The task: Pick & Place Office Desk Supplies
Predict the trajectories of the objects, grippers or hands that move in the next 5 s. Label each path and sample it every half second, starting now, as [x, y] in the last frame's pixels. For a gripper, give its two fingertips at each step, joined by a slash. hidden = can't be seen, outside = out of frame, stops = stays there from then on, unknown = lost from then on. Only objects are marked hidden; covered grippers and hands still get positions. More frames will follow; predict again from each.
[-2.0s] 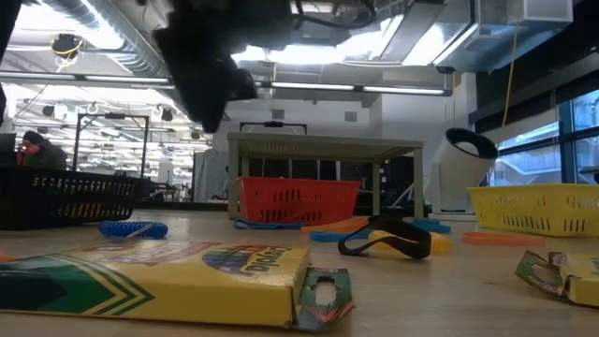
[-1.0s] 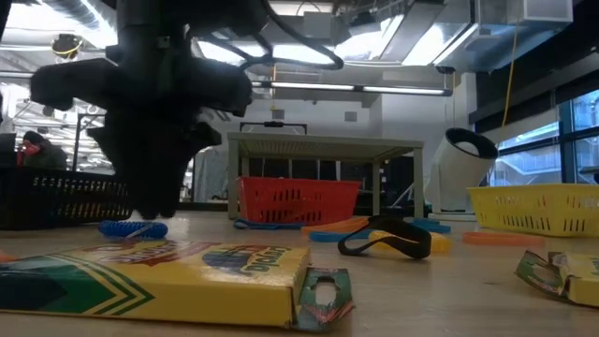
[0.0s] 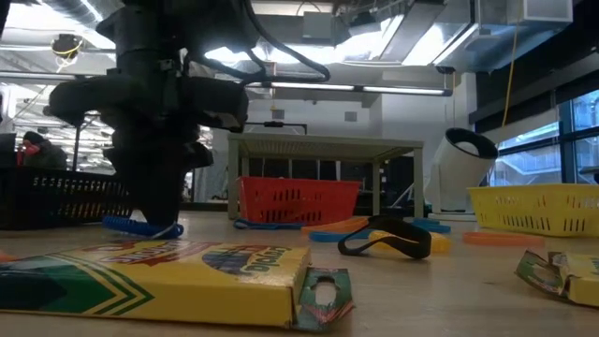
blue spiral coil bracelet: [142, 227] [152, 192] [268, 83] [324, 7] [325, 4] hidden hidden hidden [459, 28] [510, 75] [552, 148]
robot's left gripper: [144, 269]/[143, 269] [177, 193]/[177, 193] [285, 79]/[285, 79] outside outside outside outside outside outside [284, 21]/outside [273, 38]/[270, 14]
robot's right gripper: outside outside outside outside outside outside outside outside outside [523, 81]/[523, 82] [558, 153]/[559, 154]

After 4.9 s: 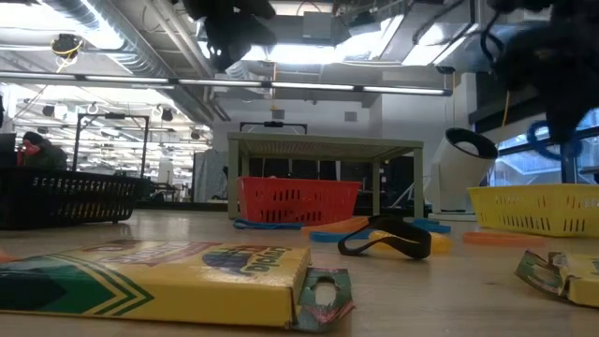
blue spiral coil bracelet: [554, 140] [544, 169] hidden hidden hidden hidden hidden hidden hidden hidden hidden
black wristband: hidden hidden hidden hidden hidden hidden hidden [541, 169] [418, 125] [329, 132] [305, 140]
robot's left gripper: [272, 36]/[270, 12] [273, 42]/[271, 18] [273, 42]/[271, 18] [272, 42]/[271, 18] [269, 55]/[269, 37] [267, 53]/[267, 34] [267, 54]/[266, 35] [268, 54]/[268, 35] [282, 19]/[283, 6] outside outside
robot's right gripper: [559, 141]/[560, 142] [551, 170]/[553, 171] [539, 168]/[552, 175] [546, 116]/[555, 130] outside outside outside [566, 165]/[566, 166] [383, 116]/[383, 117] [314, 133]/[314, 134] [303, 149]/[303, 149]

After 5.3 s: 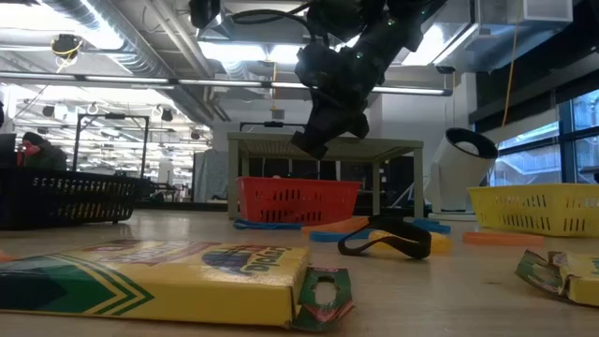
black wristband: [309, 145] [305, 167] hidden hidden hidden hidden hidden hidden hidden hidden hidden
gray-green mesh shelf: [325, 164] [325, 164] [325, 164] [325, 164] [325, 164] [325, 164] [325, 164] [325, 164] [325, 164] [309, 164] [305, 164]
robot's right gripper: [303, 149]/[304, 150] [296, 146]/[301, 151] [287, 140]/[297, 148] [315, 111]/[319, 114] [374, 119]/[374, 119] [401, 135]/[401, 135] [412, 139]/[412, 139] [413, 146]/[413, 146] [409, 154]/[409, 154] [394, 151]/[394, 151] [414, 151]/[416, 152]

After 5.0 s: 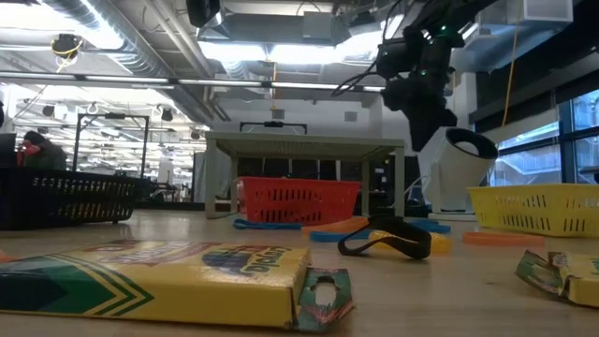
blue rubber band: [421, 223] [421, 223] [421, 223] [421, 223] [421, 223] [421, 223] [421, 223] [423, 222] [429, 218] [416, 206] [370, 185]
robot's right gripper: [414, 151]/[416, 152] [424, 118]/[426, 121] [441, 151]/[441, 154] [436, 189]/[434, 189] [431, 208]/[428, 207] [428, 221]/[425, 215] [422, 229]/[422, 226] [422, 229]/[422, 229] [425, 226]/[425, 226] [429, 180]/[429, 180] [367, 107]/[367, 107]

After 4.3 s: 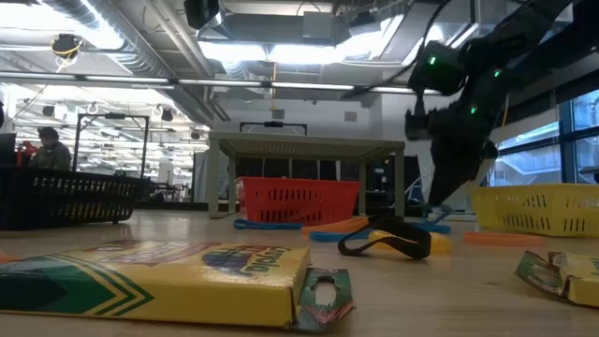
blue rubber band: [434, 214] [388, 194] [343, 173] [306, 157] hidden hidden hidden hidden hidden hidden hidden
robot's left gripper: outside outside outside outside outside outside [277, 23]/[276, 13] [305, 116]/[302, 112] [336, 162]/[325, 159] [326, 223]/[311, 227] [321, 225]/[307, 231]
robot's right gripper: [430, 206]/[430, 206] [397, 129]/[397, 129] [326, 121]/[326, 121] [293, 139]/[294, 139] [292, 137]/[296, 142] [292, 124]/[302, 135] [350, 53]/[357, 64] [401, 28]/[406, 35] [423, 37]/[427, 42] [452, 23]/[456, 29] [458, 16]/[461, 23]

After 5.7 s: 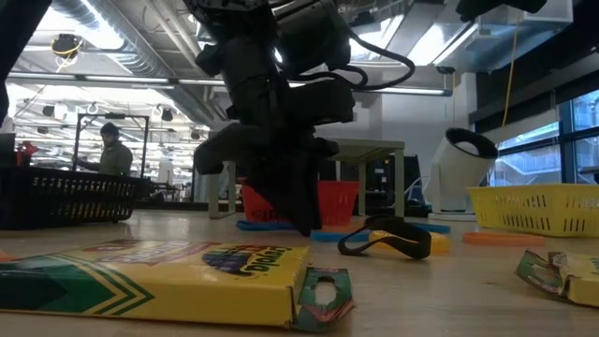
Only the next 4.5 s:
orange wristband: [334, 227] [325, 221] [352, 177] [334, 167] [315, 156] [294, 195] [286, 195] [292, 183] hidden hidden
robot's left gripper: [312, 242]/[308, 244] [311, 213]/[311, 213] [338, 156]/[338, 156] [343, 143]/[343, 143] [318, 135]/[318, 135] [290, 180]/[290, 180] [282, 180]/[282, 179] [298, 161]/[298, 153] [263, 129]/[249, 114] [202, 126]/[177, 105]

